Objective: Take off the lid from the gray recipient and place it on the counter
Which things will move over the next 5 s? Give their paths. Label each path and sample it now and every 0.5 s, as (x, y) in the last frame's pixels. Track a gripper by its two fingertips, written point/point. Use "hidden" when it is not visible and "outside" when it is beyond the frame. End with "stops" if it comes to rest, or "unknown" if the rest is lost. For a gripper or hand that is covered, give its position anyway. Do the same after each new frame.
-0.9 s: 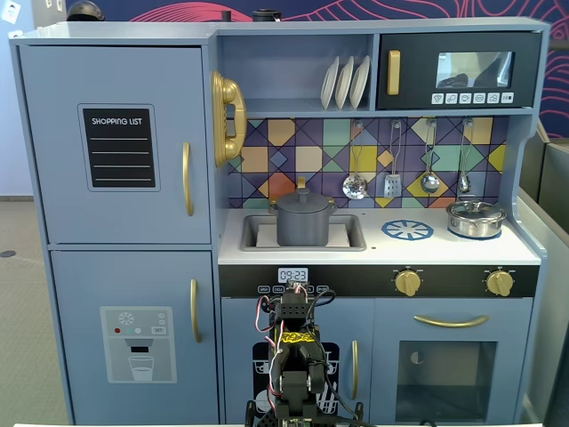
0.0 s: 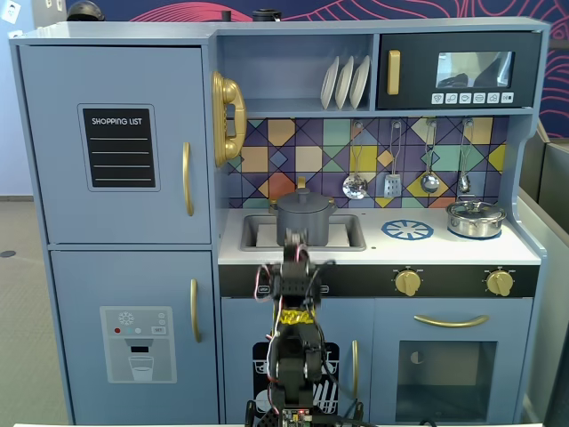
gray pot lid: (302, 201) (302, 201) (302, 201) (302, 201) (302, 201) (308, 192) (314, 182) (348, 195) (388, 213) (395, 231) (397, 242)
robot gripper: (293, 248)/(299, 248) (289, 214)/(308, 212) (290, 199)/(311, 197) (294, 197)/(309, 196) (298, 195)/(308, 195) (303, 186)/(314, 186) (309, 176)/(320, 176) (342, 188)/(353, 189) (382, 206)/(392, 208) (390, 223)/(400, 226) (391, 233)/(401, 236)

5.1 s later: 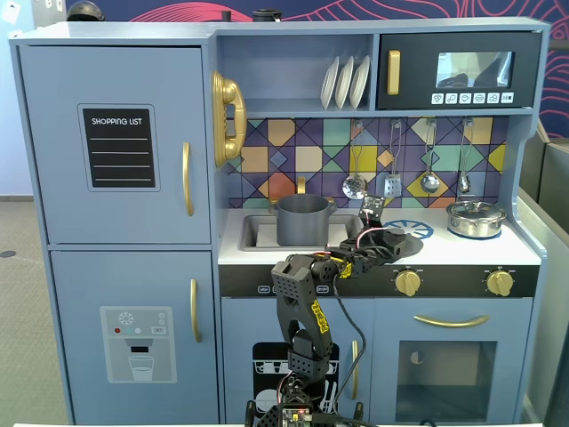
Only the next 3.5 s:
robot gripper: (391, 235)/(401, 238) (368, 235)/(380, 239) (344, 236)/(359, 240) (321, 237)/(338, 242) (308, 264)/(320, 267) (296, 291)/(302, 291) stops

